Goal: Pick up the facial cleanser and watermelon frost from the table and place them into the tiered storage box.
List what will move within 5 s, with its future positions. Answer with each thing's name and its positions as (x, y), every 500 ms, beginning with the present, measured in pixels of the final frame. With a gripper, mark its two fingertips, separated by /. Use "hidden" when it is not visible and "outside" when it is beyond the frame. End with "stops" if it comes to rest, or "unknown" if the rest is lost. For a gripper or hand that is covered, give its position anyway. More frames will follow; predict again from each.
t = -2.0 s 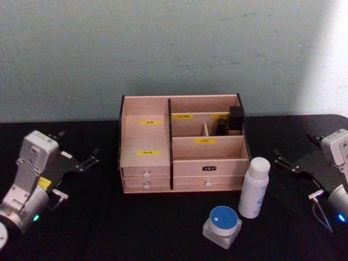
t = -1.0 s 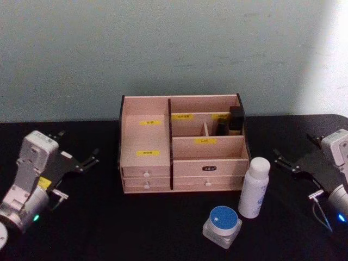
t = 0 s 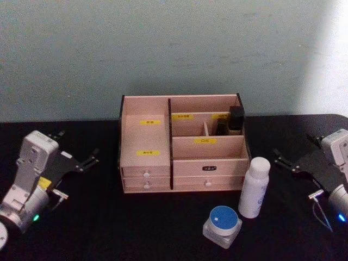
robot's right gripper: (277, 150)/(309, 132) (277, 158)/(309, 140) (281, 176)/(312, 157) (279, 194)/(308, 172) (260, 200)/(287, 178) (249, 194)/(275, 174) (243, 186)/(270, 168) (243, 186)/(269, 168) (246, 183)/(265, 170) stops

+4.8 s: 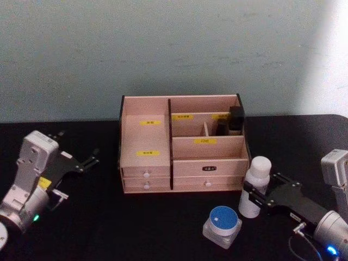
white bottle: (255, 188) (260, 175) (265, 162) (247, 138) (225, 119) (207, 106) (198, 104) (196, 104) (196, 107) (194, 114) (194, 120)
robot's right gripper: (248, 182)/(263, 171) (253, 175)/(269, 165) (257, 156)/(273, 144) (239, 131)/(256, 119) (217, 112)/(233, 101) (197, 98)/(213, 87) (190, 98)/(205, 88) (188, 98)/(204, 88) (188, 99)/(204, 90) (187, 109)/(202, 100) (187, 115)/(201, 106)

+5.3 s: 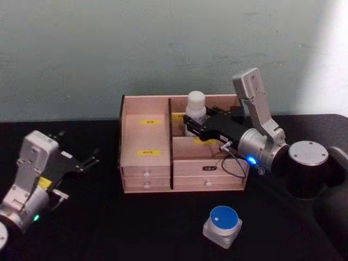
robot's right gripper: (187, 115)/(202, 106) (183, 118)/(206, 105) (182, 119)/(207, 104) (192, 112)/(218, 97) (211, 134)/(236, 113) (220, 182)/(241, 156) (220, 205)/(239, 177) (216, 213)/(234, 186) (210, 217)/(227, 188) (211, 225)/(228, 195) (212, 230)/(228, 200)

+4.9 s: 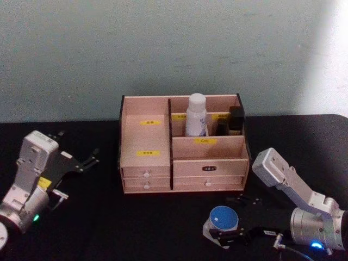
clear jar with blue lid: (222, 227) (222, 227) (222, 227) (222, 226) (222, 225) (221, 216) (218, 201) (213, 187) (199, 168) (180, 148) (161, 132)
robot's right gripper: (212, 230)/(228, 200) (213, 231)/(229, 201) (214, 231)/(230, 201) (215, 227)/(227, 204) (215, 226)/(227, 205) (214, 217)/(226, 196) (212, 202)/(225, 181) (209, 188)/(222, 166) (193, 166)/(206, 145) (173, 145)/(187, 126) (148, 124)/(162, 106)

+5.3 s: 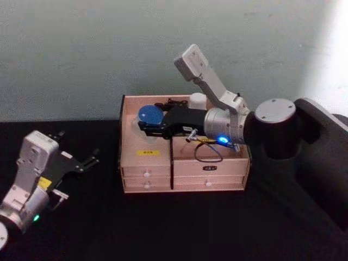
clear jar with blue lid: (150, 123) (149, 127) (149, 131) (148, 133) stops
robot's right gripper: (141, 121)/(156, 105) (140, 126)/(154, 110) (140, 131)/(154, 115) (139, 133)/(155, 115) (138, 136)/(157, 113) (138, 126)/(159, 103) (174, 106)/(199, 86) (226, 97)/(256, 83) (254, 105)/(287, 97) (263, 123)/(296, 117) (257, 138)/(289, 132)

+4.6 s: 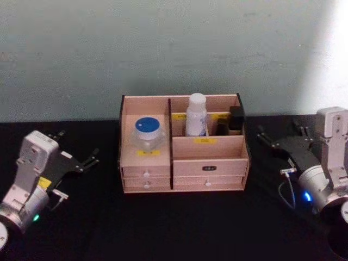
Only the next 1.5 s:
robot's right gripper: (262, 127)/(295, 121) (257, 138)/(289, 132) stops

